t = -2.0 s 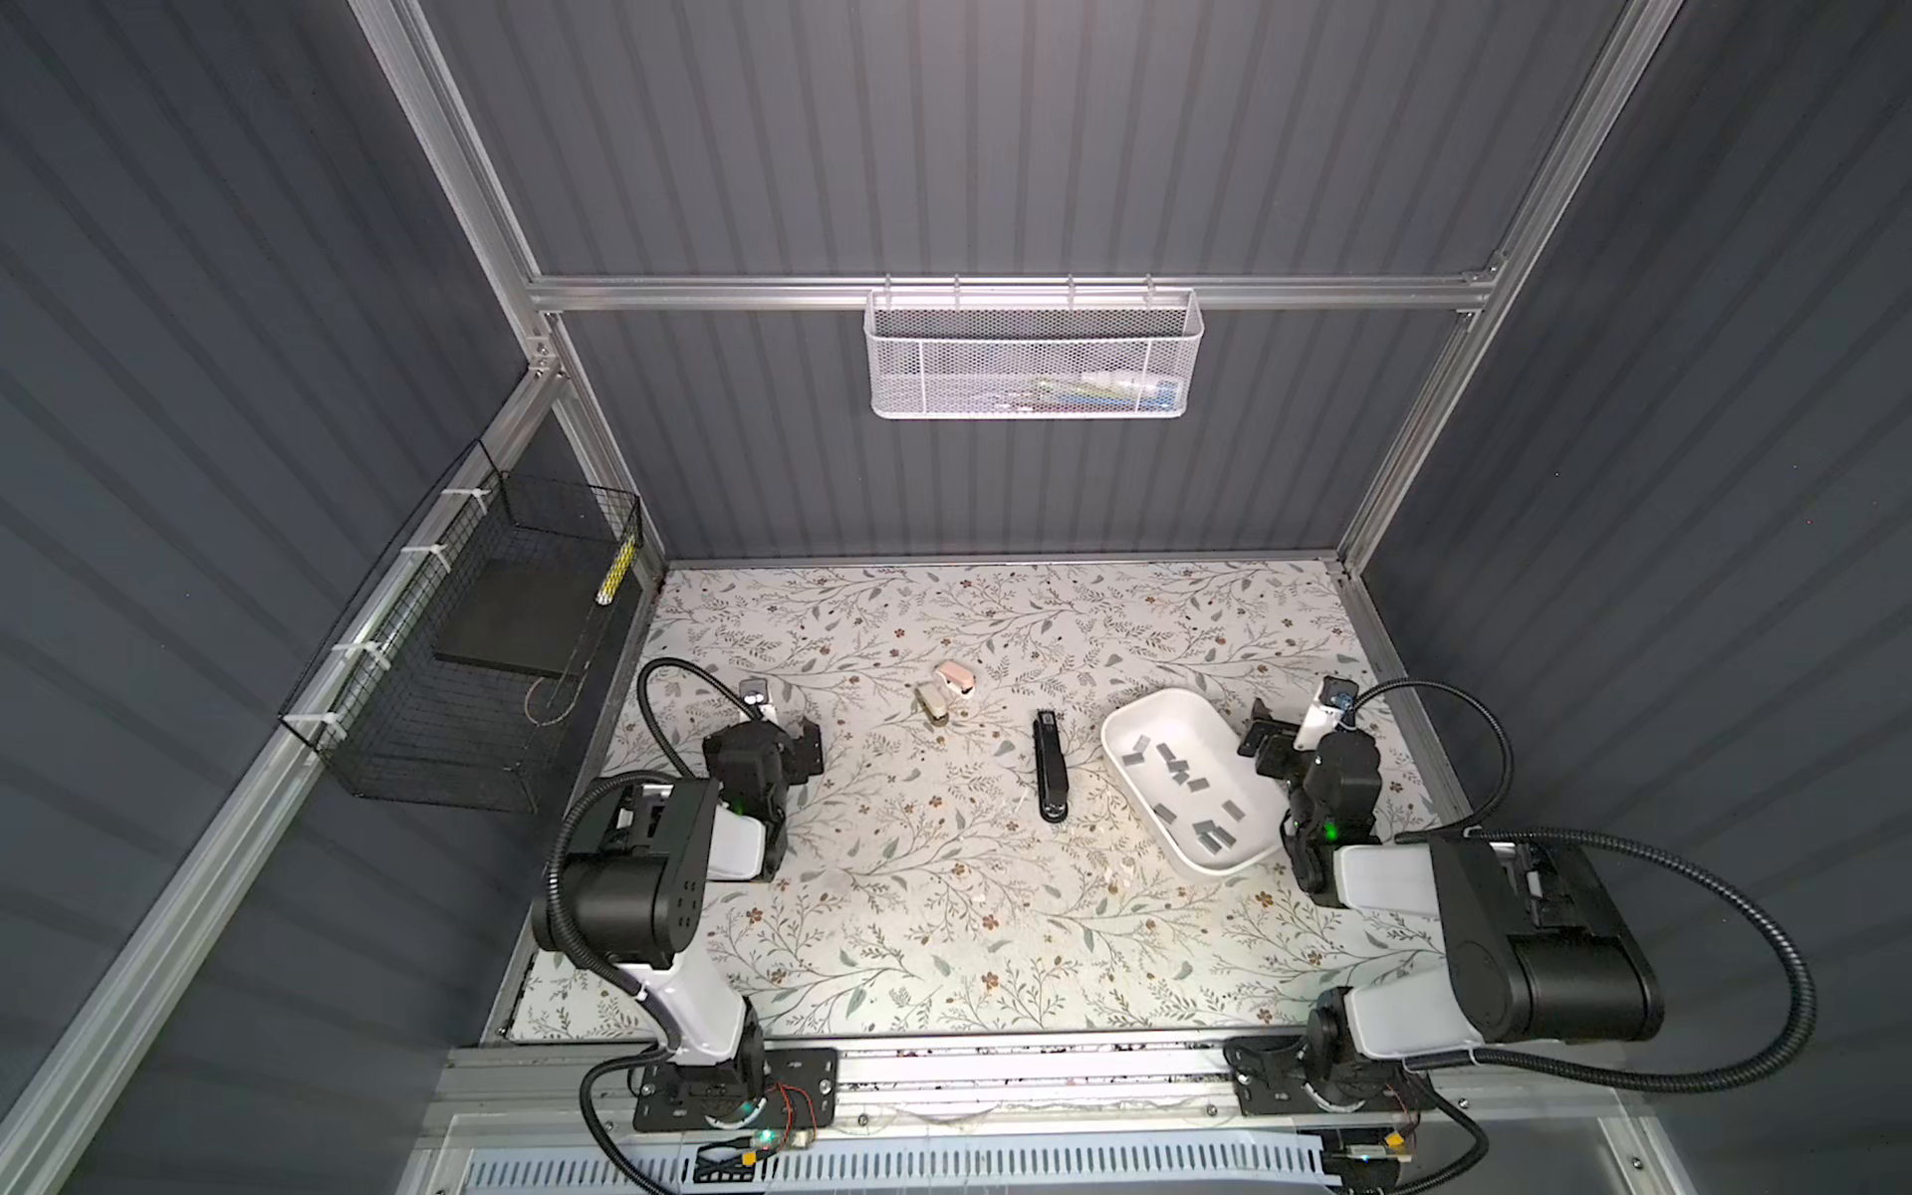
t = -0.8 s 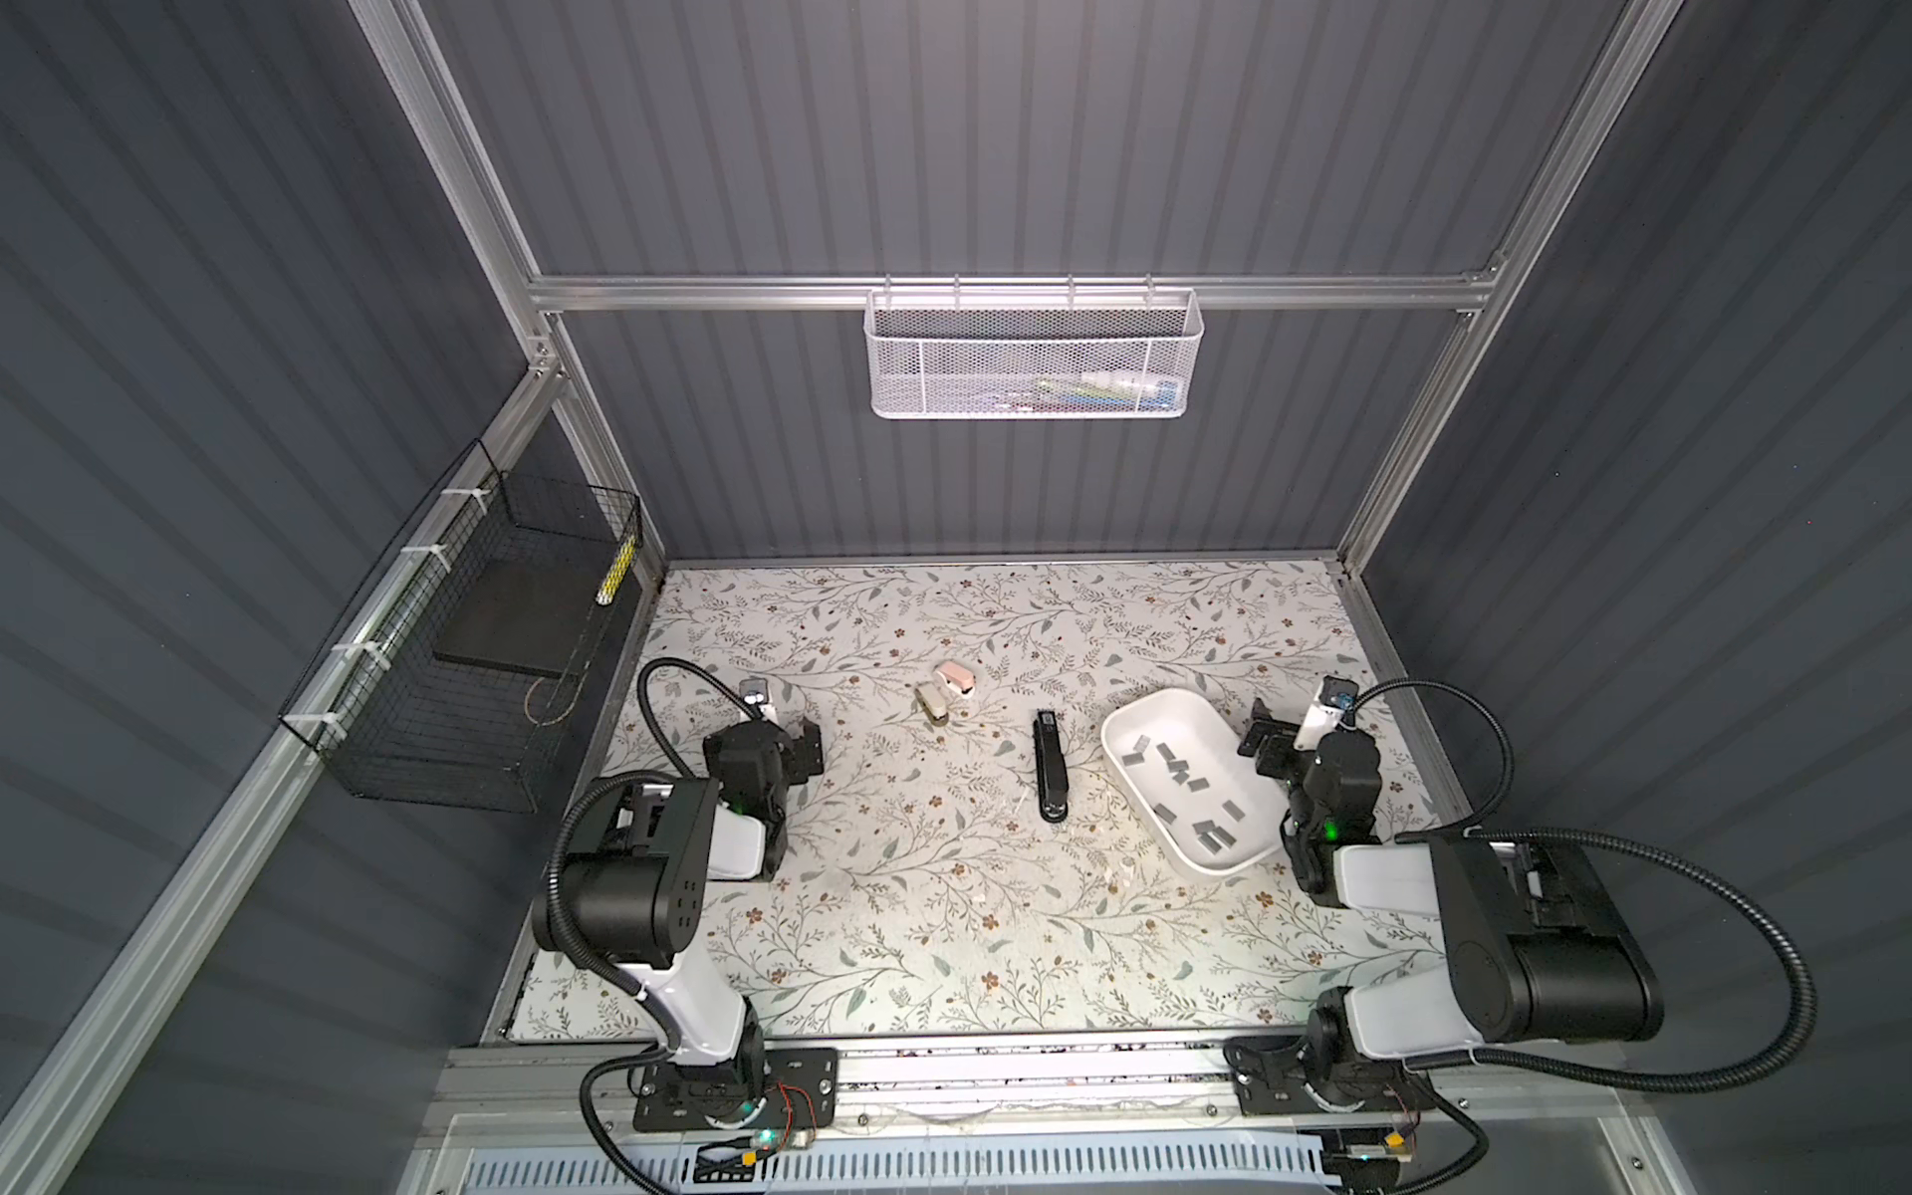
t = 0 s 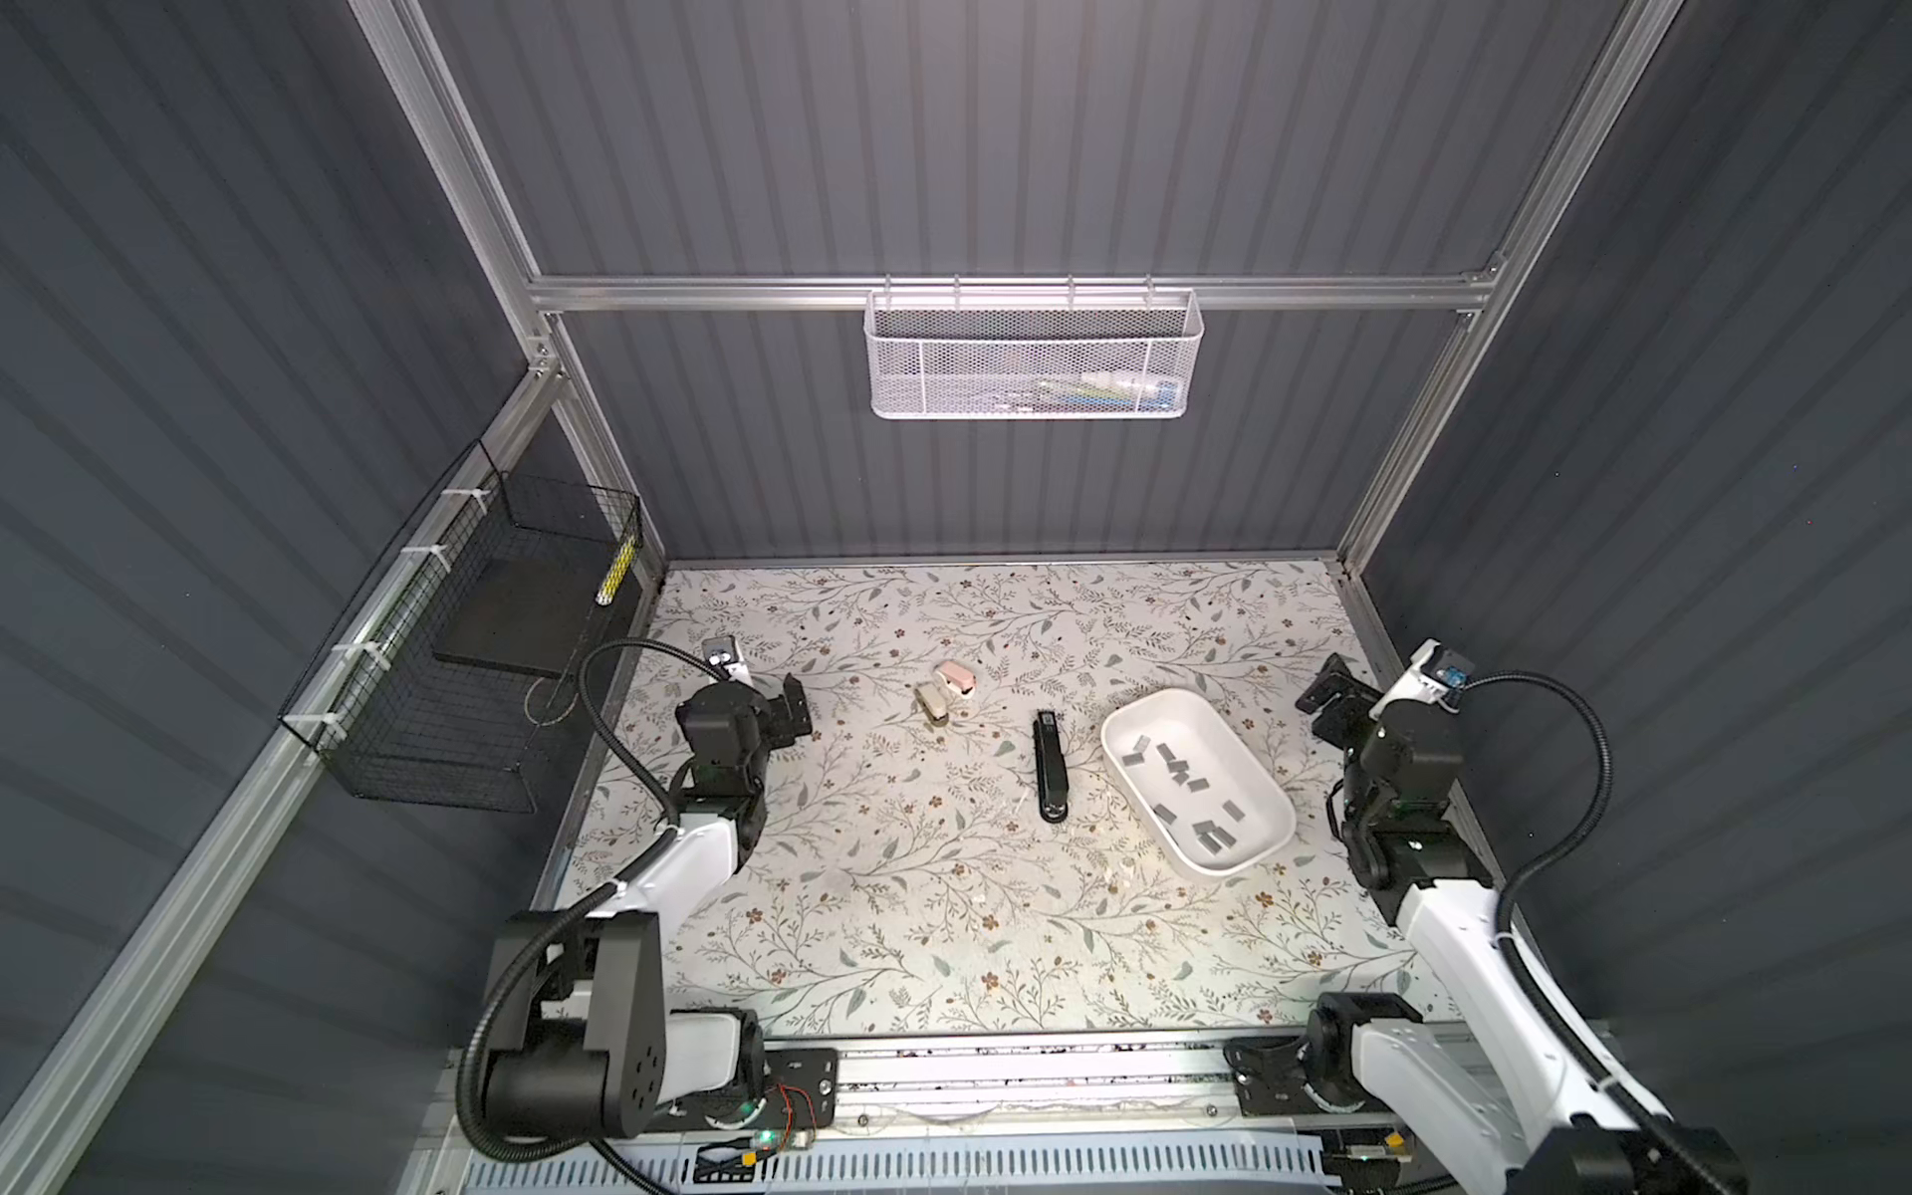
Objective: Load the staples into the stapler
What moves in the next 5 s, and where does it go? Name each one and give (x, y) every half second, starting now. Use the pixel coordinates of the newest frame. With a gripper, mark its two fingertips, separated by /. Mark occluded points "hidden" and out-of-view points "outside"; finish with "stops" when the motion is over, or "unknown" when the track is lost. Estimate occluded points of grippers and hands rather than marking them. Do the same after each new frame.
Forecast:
robot's left gripper: (714, 693)/(789, 678) (707, 648)/(779, 618) (743, 617)/(812, 594) (811, 535)/(874, 562) (945, 632)/(957, 704) (1002, 710)/(984, 771) (1057, 750)/(1020, 795) (1080, 774)/(1033, 807) (1068, 769)/(1030, 789) stops
robot's right gripper: (1332, 658)/(1409, 698) (1301, 639)/(1359, 683) (1282, 682)/(1341, 720) (1281, 690)/(1339, 729) (1288, 689)/(1348, 729) stops

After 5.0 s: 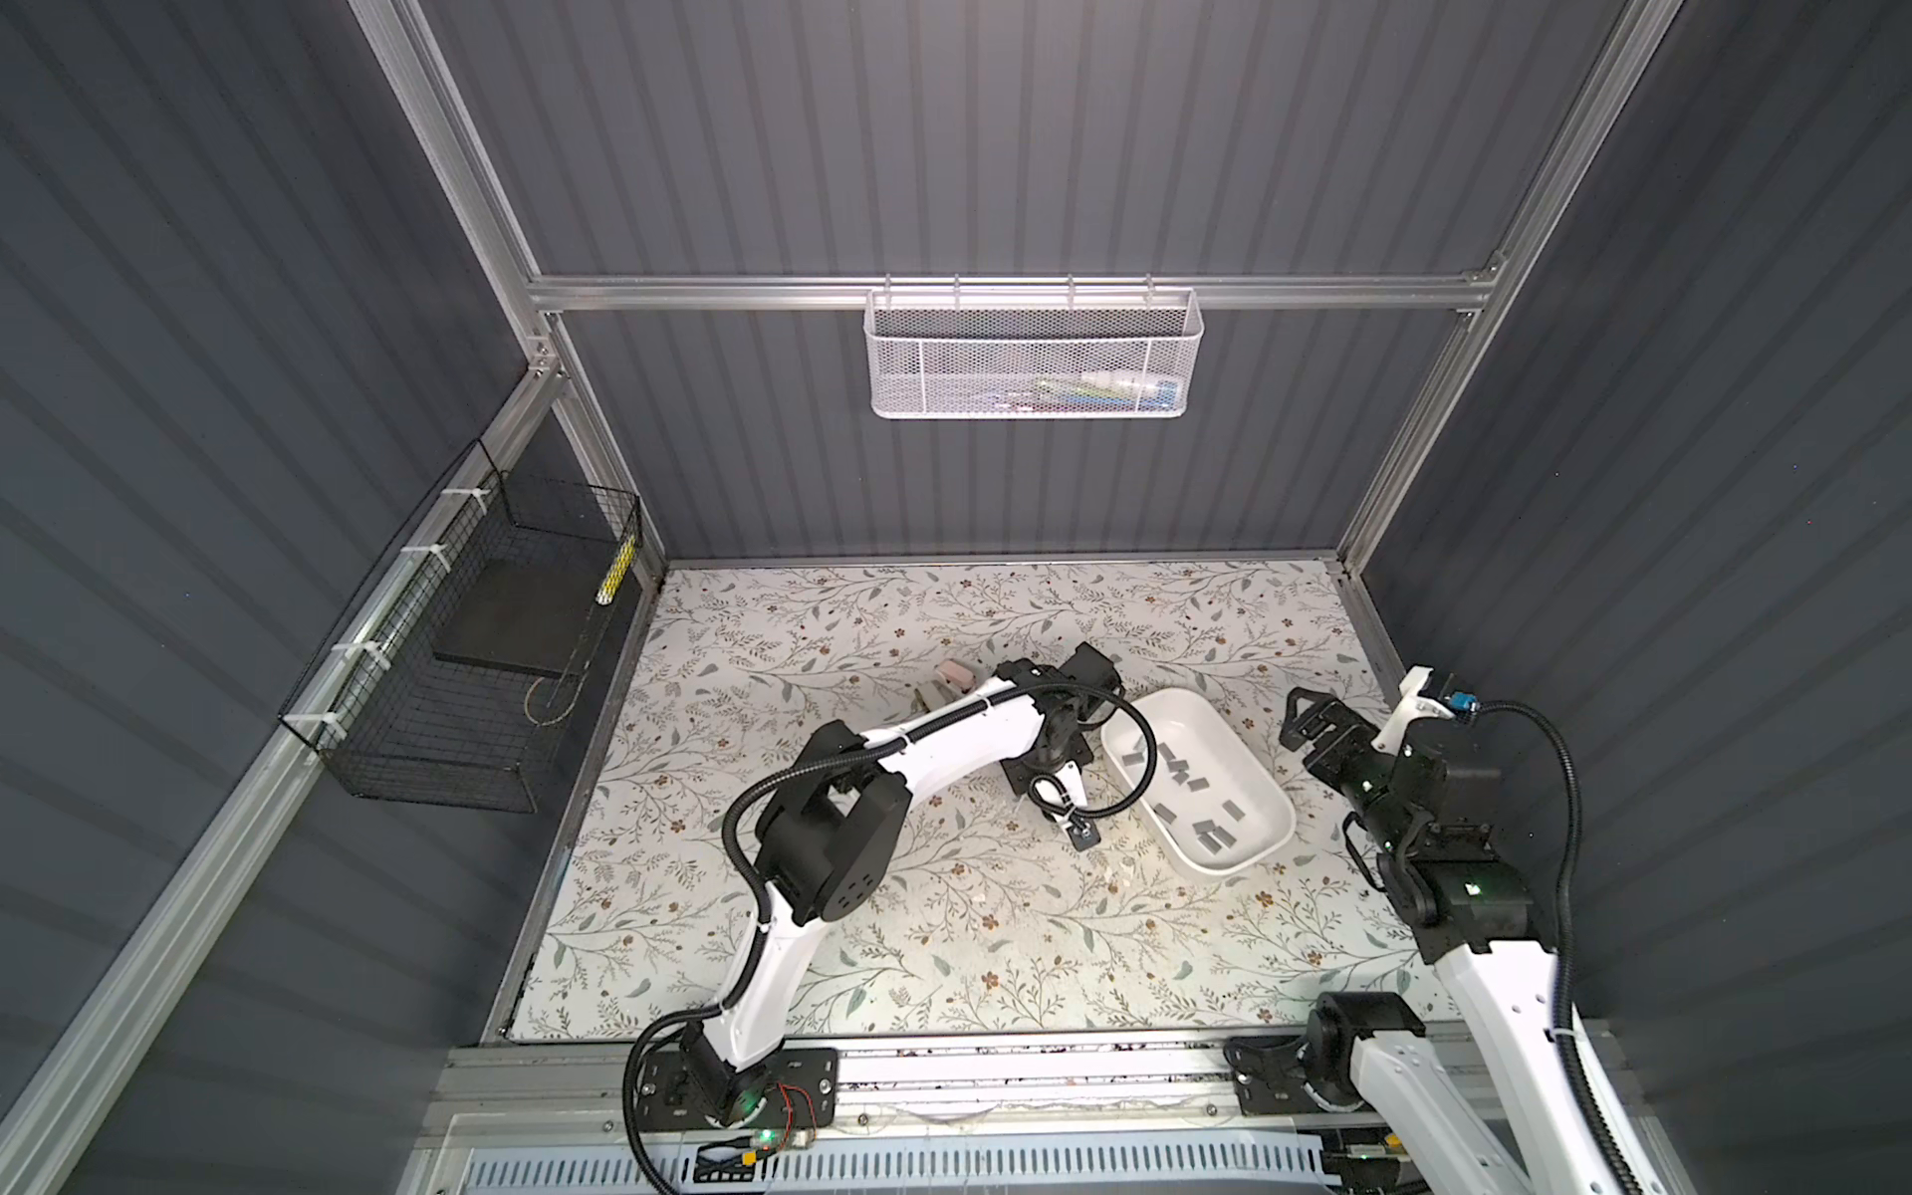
black stapler: (1052, 765) (1046, 750) (1039, 793) (1010, 810) (986, 804) (989, 804) (992, 804) (986, 795) stops
robot's left gripper: (1056, 774)/(1039, 782) (1067, 719)/(1061, 741) (1057, 766)/(1066, 788) (984, 795)/(996, 815) (983, 776)/(997, 795) (987, 778)/(1001, 796) (986, 780)/(1000, 797) (978, 769)/(993, 785) stops
robot's right gripper: (1294, 693)/(1355, 736) (1290, 695)/(1350, 737) (1277, 690)/(1335, 729) (1203, 708)/(1255, 734) (1112, 717)/(1153, 722) (1060, 734)/(1092, 732) (1029, 746)/(1057, 743) (1010, 756)/(1035, 752) (1007, 756)/(1026, 753) stops

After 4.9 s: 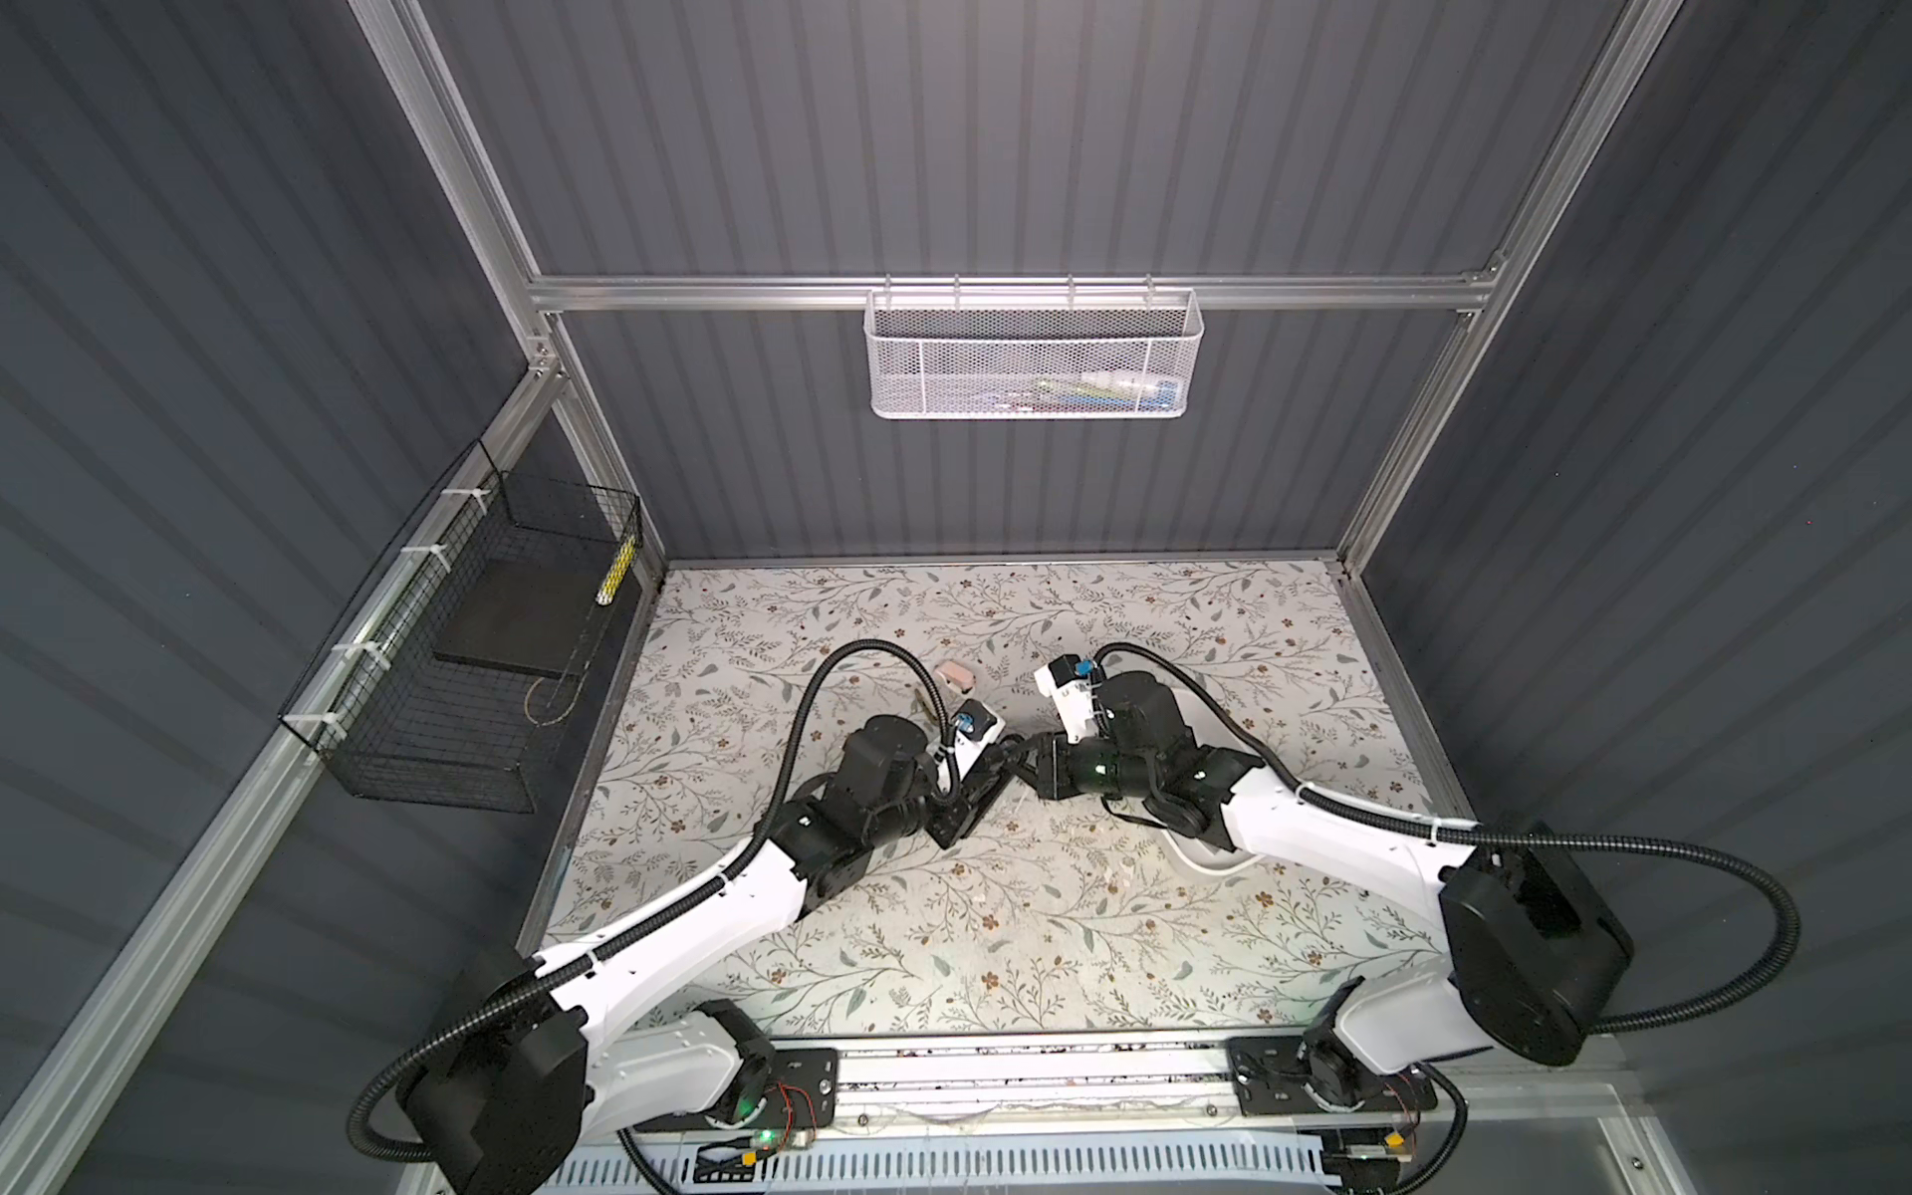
black stapler: (980, 792) (977, 795) (971, 798) (971, 801) (981, 798) (988, 798) (1003, 793) (1024, 791) (1033, 785) (1022, 792) (1002, 826)
robot's left gripper: (978, 761)/(994, 777) (979, 762)/(995, 779) (979, 764)/(995, 780) (981, 769)/(996, 786) (978, 773)/(993, 790) (966, 773)/(982, 789) (994, 770)/(1007, 789) (1012, 779)/(1022, 800) (1024, 789)/(1032, 811) (1030, 729)/(1037, 752) (1000, 809)/(1000, 832)
robot's right gripper: (1005, 757)/(1010, 757) (1004, 760)/(1009, 760) (1006, 762)/(1010, 762) (1007, 767)/(1012, 768) (1007, 771)/(1011, 771) (1031, 753)/(1036, 754) (1042, 748)/(1080, 750) (1089, 722)/(1147, 719) (1108, 764)/(1162, 729) (1114, 771)/(1157, 727) (1079, 793)/(1104, 761)

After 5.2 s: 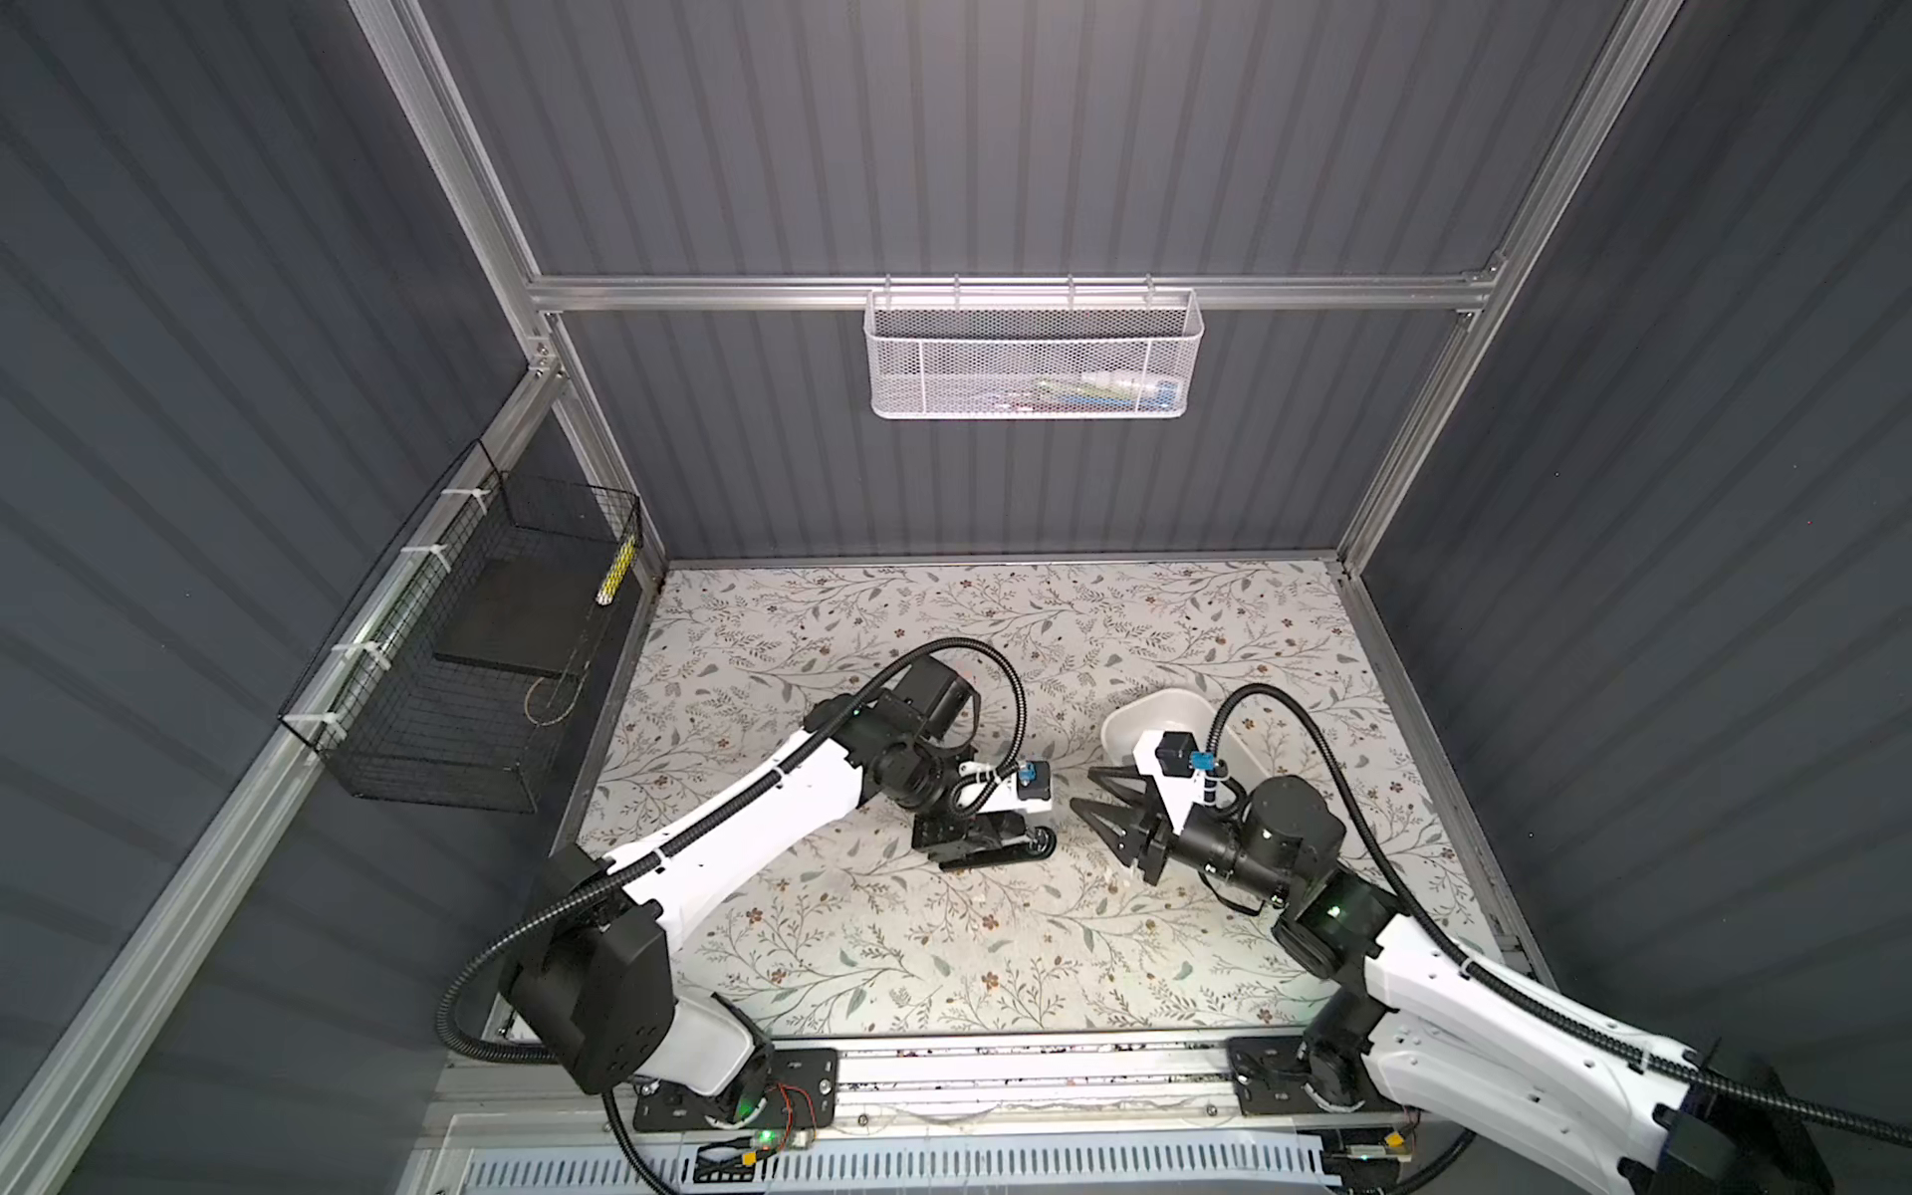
black stapler: (995, 845) (1001, 845) (1004, 848) (995, 842) (987, 838) (979, 833) (972, 831) (963, 831) stops
robot's left gripper: (998, 820)/(996, 843) (1003, 819)/(1000, 842) (1006, 825)/(1003, 849) (994, 814)/(992, 837) (979, 803)/(977, 827) (976, 795)/(973, 819) (959, 786)/(955, 808) (953, 782)/(950, 806) (937, 777)/(939, 804) (905, 749)/(906, 773) (892, 750)/(893, 775)
robot's right gripper: (1072, 803)/(1088, 774) (1052, 828)/(1062, 798) (1036, 836)/(1044, 807) (1020, 837)/(1026, 814) (1010, 836)/(1014, 818) (1003, 848)/(1007, 828) (999, 847)/(1002, 830) (993, 842)/(996, 828) (998, 844)/(999, 830) (1007, 836)/(1009, 823) (1030, 841)/(1032, 826)

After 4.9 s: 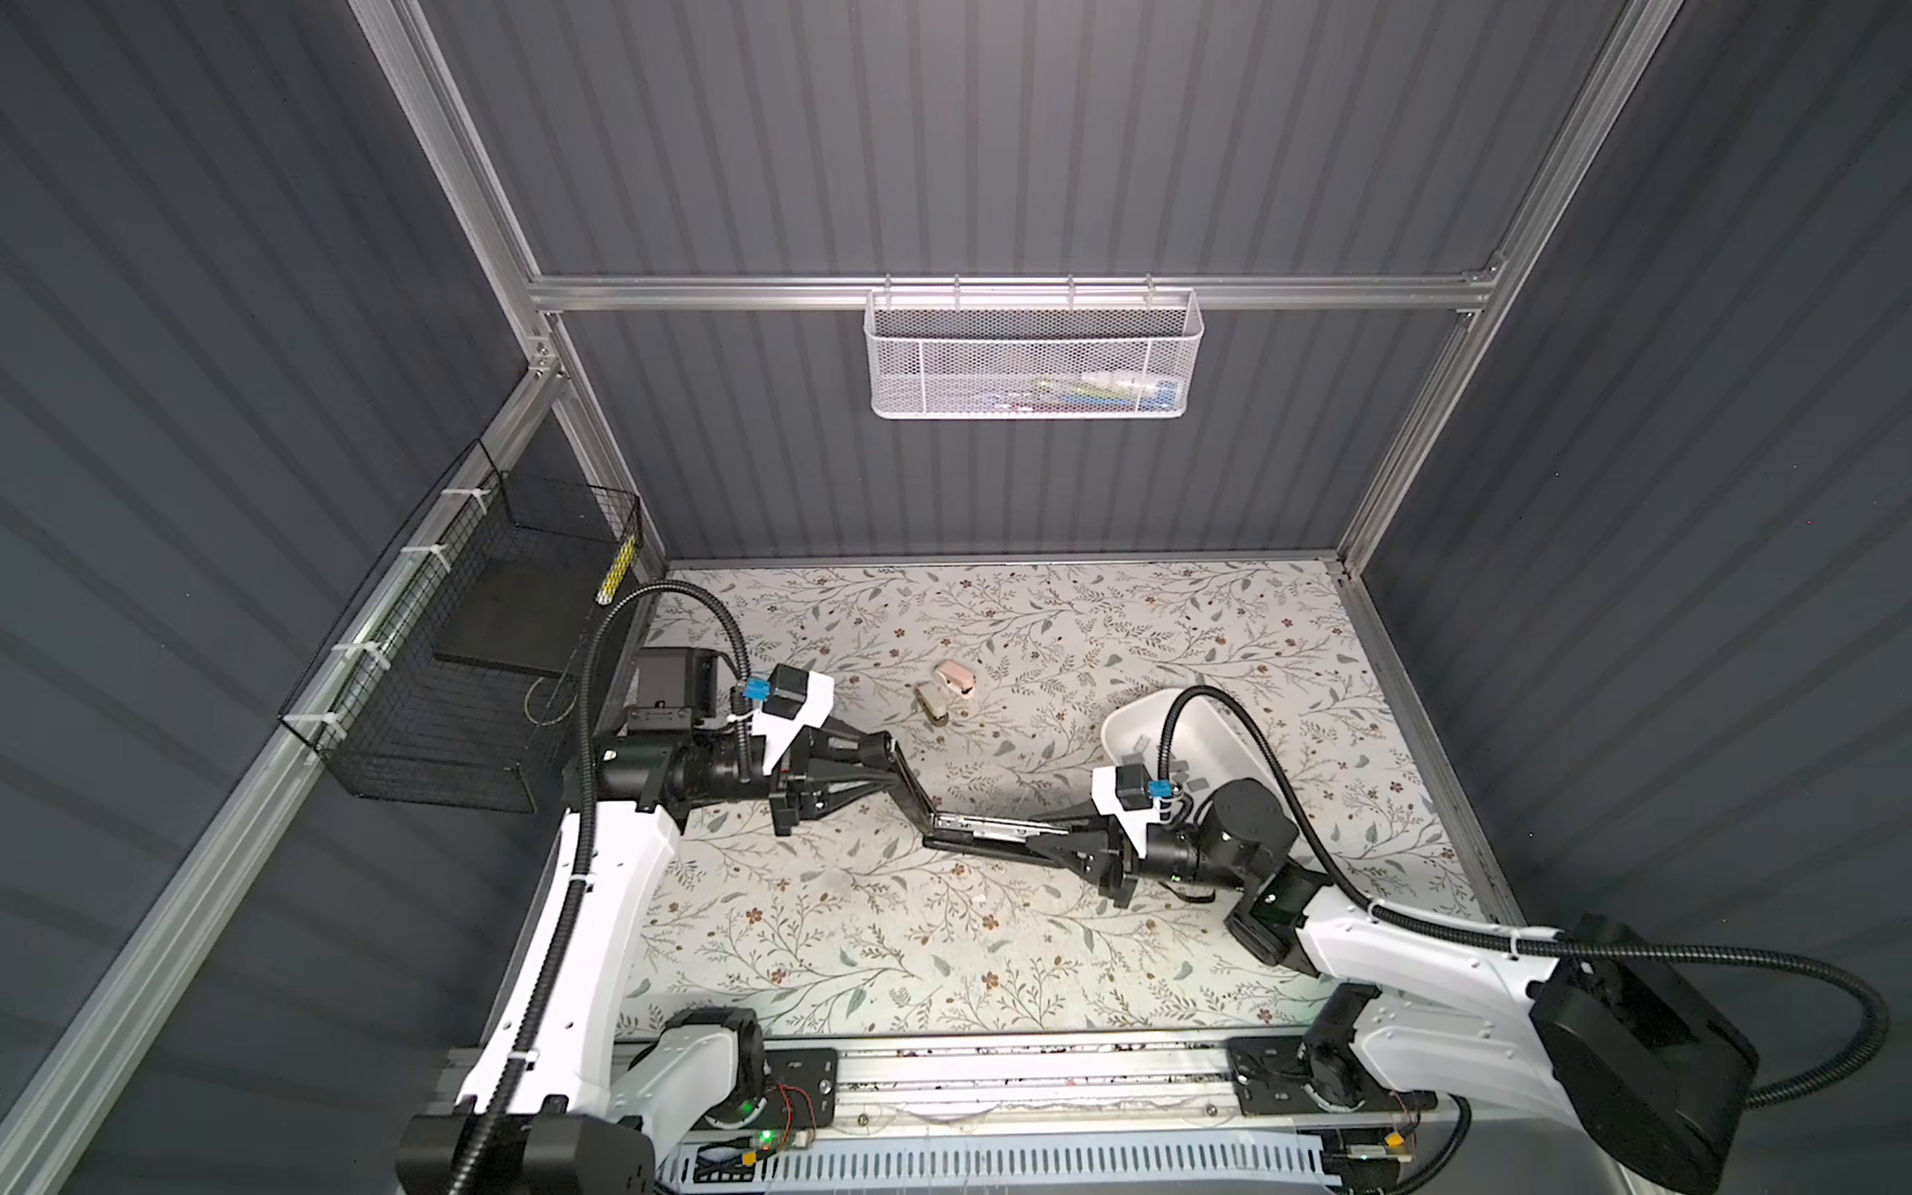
black stapler: (956, 819) (951, 820) (938, 811) (954, 826) (949, 825) (938, 802) (969, 797) (1002, 825) (1023, 831) (1035, 825) (1046, 821)
robot's left gripper: (892, 748)/(893, 774) (887, 760)/(890, 787) (887, 747)/(890, 774) (947, 777)/(940, 804) (933, 749)/(928, 774) (924, 692)/(933, 712) (993, 727)/(999, 748) (1021, 745)/(1024, 768) (1010, 746)/(1015, 771) (916, 671)/(973, 745) (799, 659)/(887, 662)
robot's right gripper: (1029, 840)/(1030, 826) (1028, 839)/(1030, 818) (1040, 839)/(1052, 797) (1016, 871)/(1027, 810) (1003, 818)/(1027, 767) (1003, 819)/(1038, 757) (975, 823)/(1008, 765) (981, 815)/(994, 783) (980, 817)/(986, 796) (1024, 770)/(1039, 762) (1046, 755)/(1064, 751)

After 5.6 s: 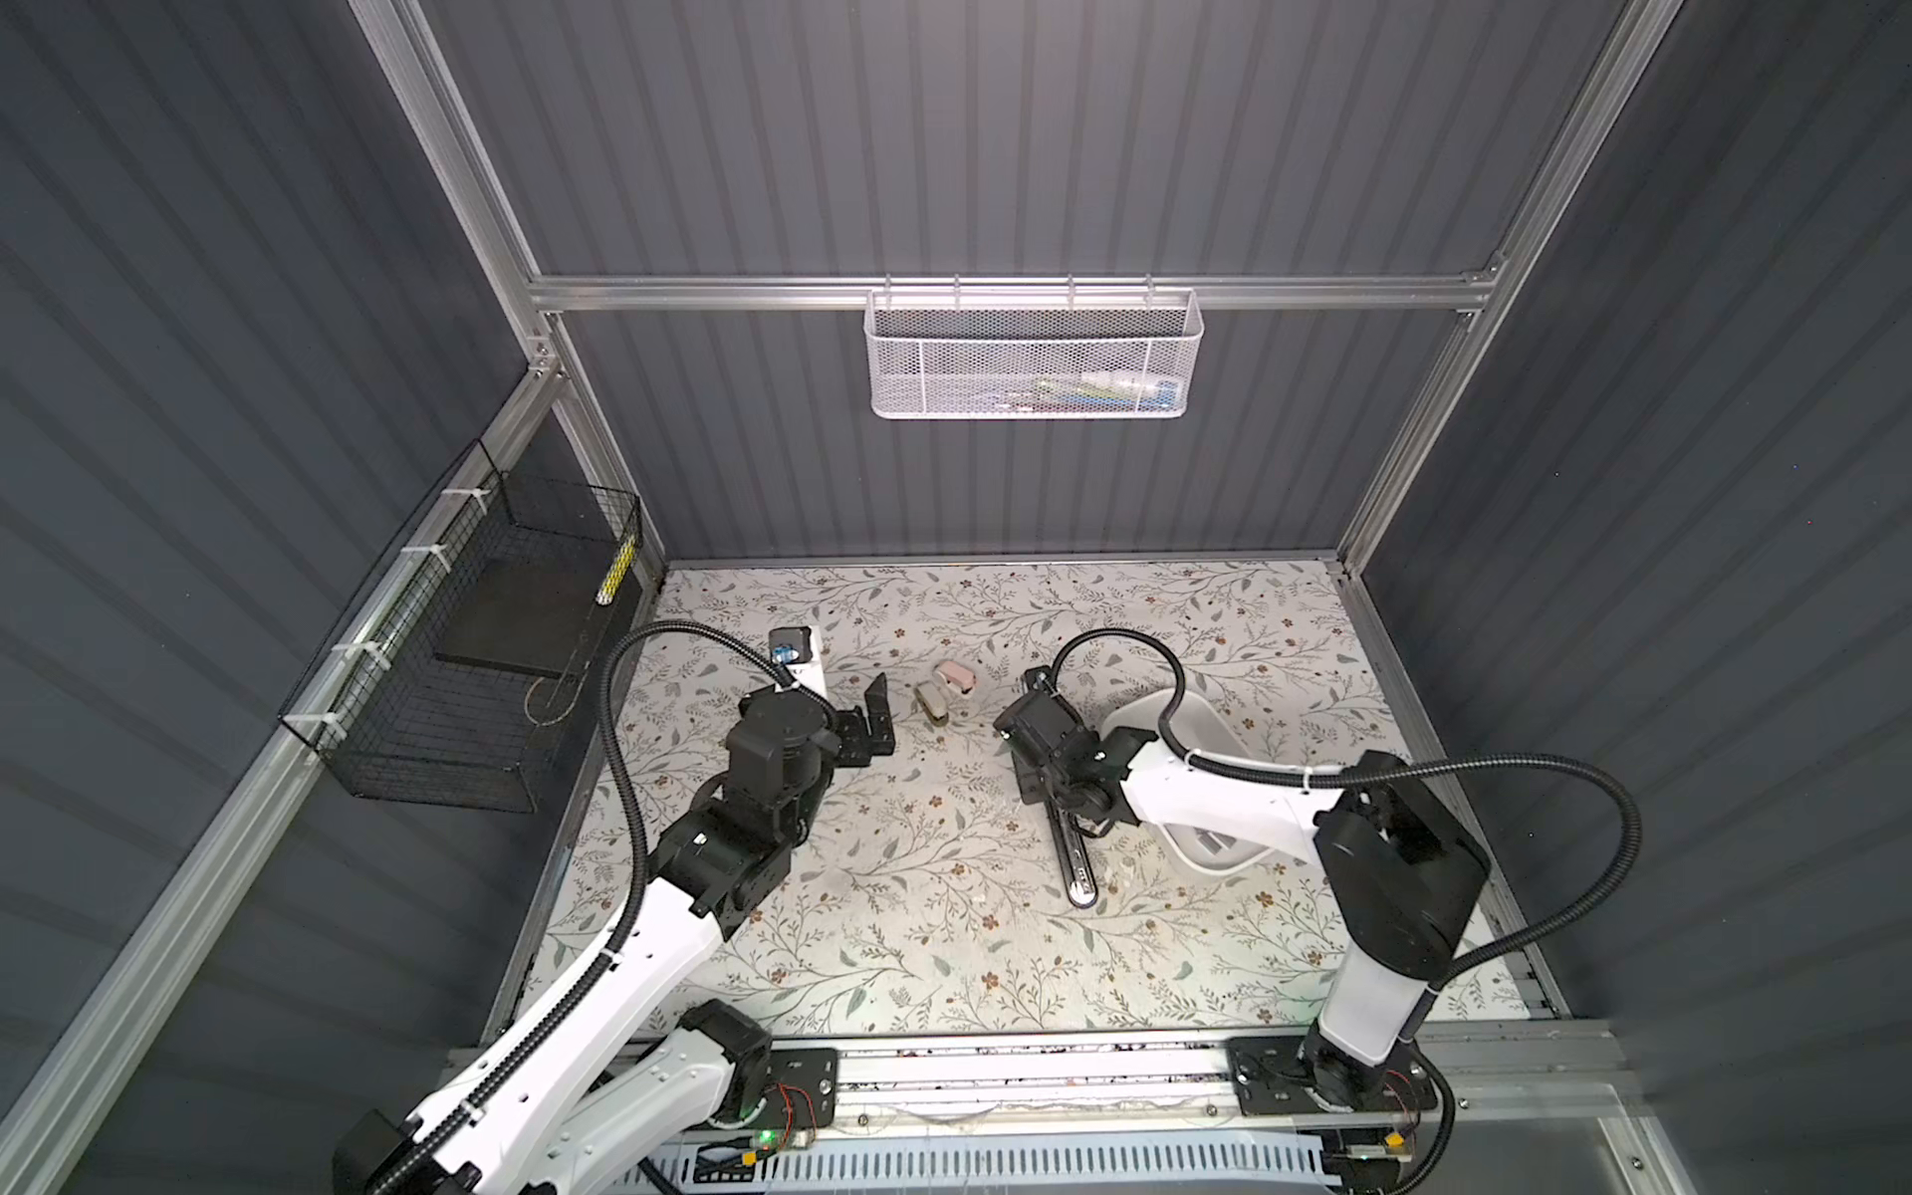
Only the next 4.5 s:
robot's left gripper: (796, 681)/(882, 679) (797, 681)/(883, 679) (797, 681)/(882, 679) (798, 683)/(883, 680) (795, 684)/(881, 681) (790, 687)/(876, 684) (841, 665)/(922, 667) (929, 586)/(969, 636) (968, 636)/(965, 692) (979, 675)/(967, 716)
robot's right gripper: (1036, 756)/(1053, 751) (1058, 764)/(1076, 761) (1060, 770)/(1077, 767) (1048, 770)/(1079, 766) (1049, 741)/(1121, 733) (1111, 700)/(1186, 700) (1102, 703)/(1179, 690) (1160, 701)/(1238, 704) (1163, 699)/(1239, 707) (1179, 697)/(1255, 709)

